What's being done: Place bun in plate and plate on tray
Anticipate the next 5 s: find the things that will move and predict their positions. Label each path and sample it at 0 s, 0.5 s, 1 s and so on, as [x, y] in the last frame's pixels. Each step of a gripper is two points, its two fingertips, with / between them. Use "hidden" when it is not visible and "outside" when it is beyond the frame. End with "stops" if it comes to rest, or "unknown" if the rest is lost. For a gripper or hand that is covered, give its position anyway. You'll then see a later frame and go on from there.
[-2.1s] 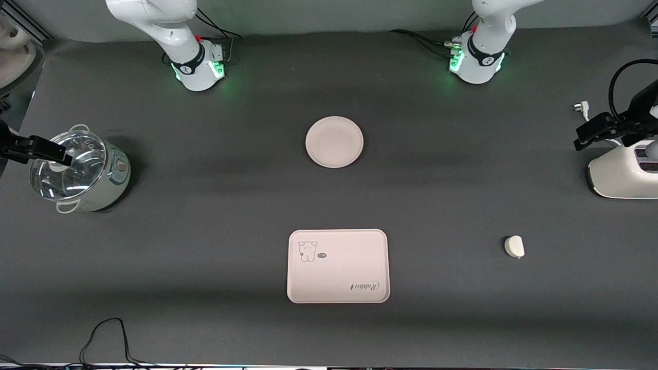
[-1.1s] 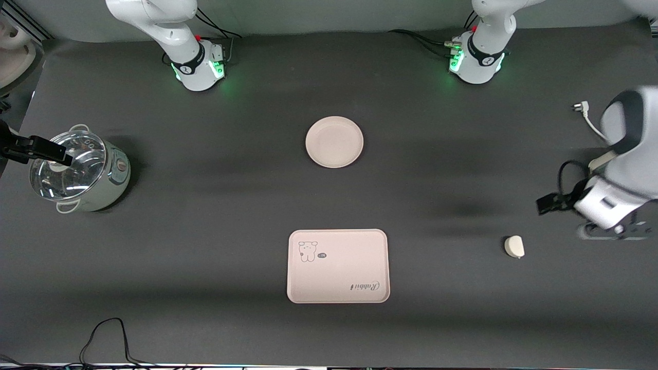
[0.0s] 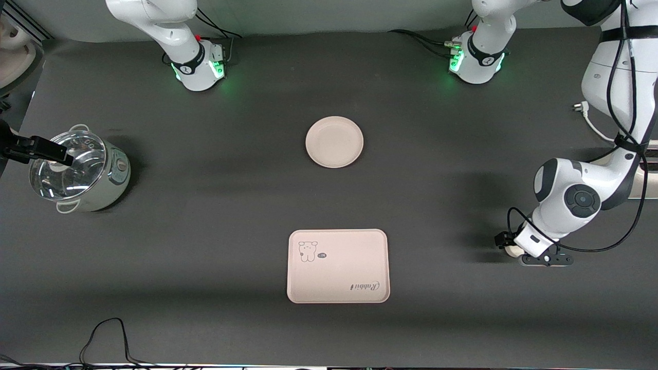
small white bun: [514, 247] [515, 248] [494, 221] [481, 203] hidden hidden hidden hidden hidden hidden hidden
robot's left gripper: [501, 246]/[529, 246] [510, 248]/[517, 248] [510, 235]/[512, 235] [447, 185]/[450, 185] [372, 168]/[375, 167] [348, 158]/[350, 157] [339, 152]/[341, 152] [329, 153]/[348, 148] stops
robot's right gripper: [30, 159]/[70, 162] [31, 159]/[70, 161] [31, 158]/[70, 160] [31, 158]/[71, 160] [31, 158]/[71, 160] [31, 158]/[71, 160] [35, 156]/[74, 158] [85, 128]/[123, 130] [136, 99]/[171, 100] [159, 104]/[190, 103] [196, 132]/[222, 129]

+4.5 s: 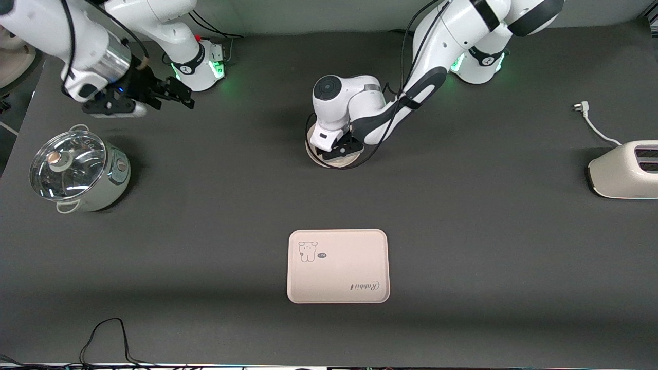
robot's left gripper: [327, 154]/[351, 147] [327, 155]/[351, 147] [338, 173]/[363, 166] [374, 210]/[403, 205] [417, 228]/[451, 222] [480, 222]/[516, 222] [539, 188]/[579, 189] [553, 159]/[596, 160] [553, 157]/[596, 158] [553, 153]/[596, 154] [548, 155]/[591, 156]
robot's right gripper: [162, 107]/[192, 106] [199, 134]/[224, 131] [220, 145]/[241, 141] [235, 153]/[257, 150] [260, 149]/[282, 147] [286, 151]/[307, 149] [295, 151]/[317, 149] [296, 150]/[317, 148] [302, 150]/[314, 149] [308, 150]/[310, 150] [309, 152]/[310, 151]

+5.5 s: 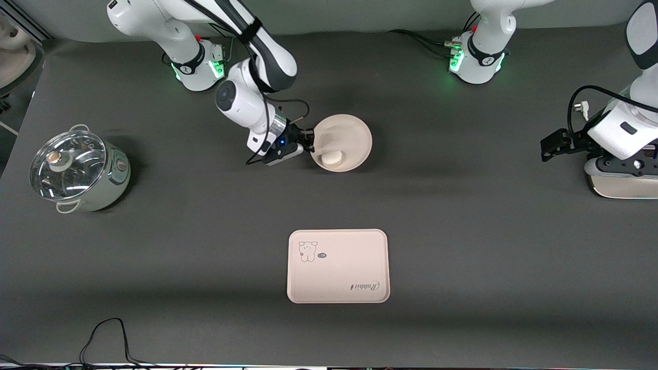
small white bun: [332, 158] [328, 179] [324, 201] [325, 231] [325, 262] [326, 281] stops
round pale pink plate: [341, 143] [337, 163] [334, 184] [335, 215] [337, 245] [337, 264] stops
robot's left gripper: [545, 158]/[587, 160] [542, 159]/[584, 161] [542, 161]/[584, 164] [542, 161]/[584, 164] [543, 162]/[586, 165] [543, 162]/[586, 165] [544, 163]/[587, 166] [543, 163]/[586, 166] [542, 165]/[585, 168] [547, 165]/[591, 168] [575, 150]/[622, 151]
robot's right gripper: [311, 151]/[312, 151] [301, 153]/[302, 153] [301, 203]/[302, 203] [307, 249]/[308, 249] [304, 270]/[305, 270] [306, 268]/[307, 268] [299, 268]/[313, 266] [288, 257]/[315, 256] [186, 211]/[218, 212] [59, 159]/[96, 156] [41, 159]/[81, 158]

